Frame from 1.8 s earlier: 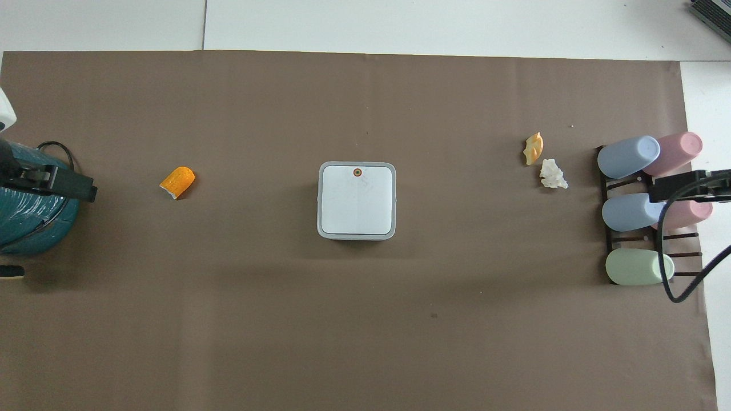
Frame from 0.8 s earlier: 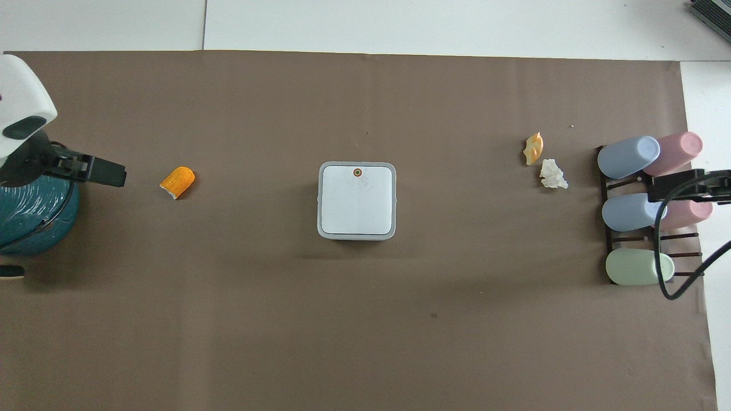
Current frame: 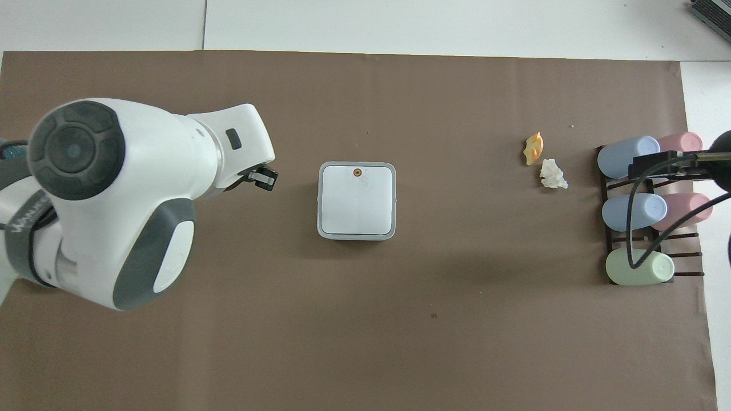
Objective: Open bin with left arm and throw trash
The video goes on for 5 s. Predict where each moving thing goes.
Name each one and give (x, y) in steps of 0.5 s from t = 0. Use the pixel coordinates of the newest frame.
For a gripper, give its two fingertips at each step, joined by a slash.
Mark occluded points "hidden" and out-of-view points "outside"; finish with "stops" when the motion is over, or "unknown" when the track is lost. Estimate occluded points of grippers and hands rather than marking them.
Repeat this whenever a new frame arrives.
white bin lid: (356, 200) (356, 200) (356, 200) (356, 200) (356, 203) (356, 213) (356, 224) stops
crumpled white tissue: (553, 174) (553, 174) (553, 174) (553, 174) (554, 167) (532, 155) (453, 154) (374, 183) (361, 201) (373, 197) (375, 196)
robot's left gripper: (253, 164)/(252, 164) (329, 159)/(329, 159) (353, 169)/(353, 169) (358, 171)/(358, 171) (355, 174)/(354, 174) (316, 193)/(316, 193) (251, 181)/(245, 179) (204, 156)/(159, 143) (171, 161)/(127, 143) (180, 174)/(143, 158) (190, 187)/(155, 170)
robot's right gripper: (695, 174)/(634, 172) (624, 145)/(576, 148) (581, 158)/(540, 163) (565, 172)/(534, 177) (550, 177)/(546, 178) (545, 155)/(541, 156) (449, 145)/(445, 144) (373, 171)/(369, 170) (364, 191)/(353, 187) (388, 185)/(346, 171) (498, 127)/(452, 121)

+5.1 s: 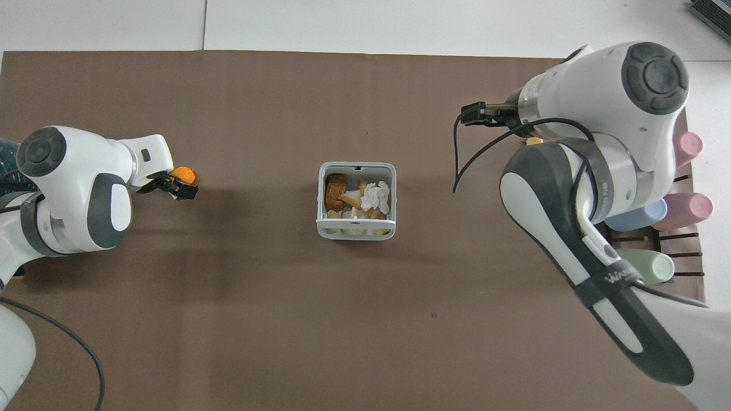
orange peel piece: (178, 180) (175, 176) (179, 151) hidden hidden hidden (358, 218) stops
pale yellow peel scrap: (533, 148) (533, 148) (533, 148) (534, 148) (534, 145) (504, 139) (421, 153) (364, 181) (348, 193) (340, 186) (344, 178)
robot's left gripper: (191, 188)/(156, 172) (182, 182)/(168, 176) (192, 156)/(176, 149) (268, 157)/(252, 149) (341, 176)/(326, 167) (370, 194)/(340, 173) (336, 196)/(297, 172) (260, 181)/(214, 170) (161, 175)/(108, 171) (105, 176)/(40, 171) (92, 193)/(25, 187)
robot's right gripper: (514, 123)/(468, 120) (547, 129)/(507, 133) (549, 144)/(512, 146) (540, 147)/(519, 149) (535, 143)/(531, 143) (507, 134)/(503, 134) (417, 143)/(413, 142) (355, 177)/(351, 176) (366, 191)/(345, 180) (377, 194)/(337, 175) (372, 195)/(330, 181)

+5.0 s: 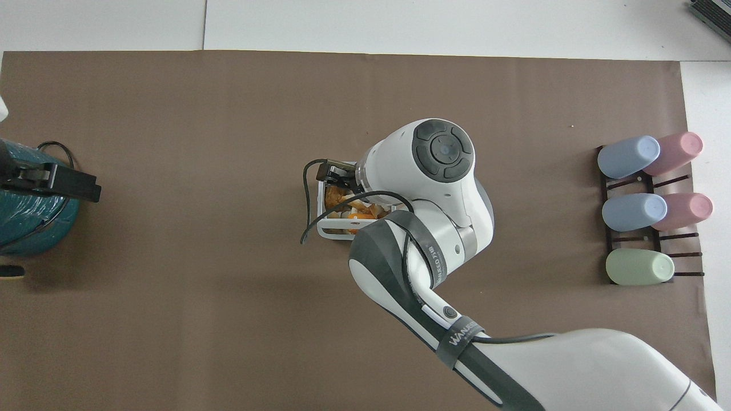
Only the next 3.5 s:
robot's right gripper: (372, 195)/(330, 181) (390, 180)/(344, 171) (513, 122)/(460, 116) (618, 131)/(557, 124) outside/(671, 160) outside/(667, 181) (726, 200)/(660, 195) (722, 200)/(657, 195)

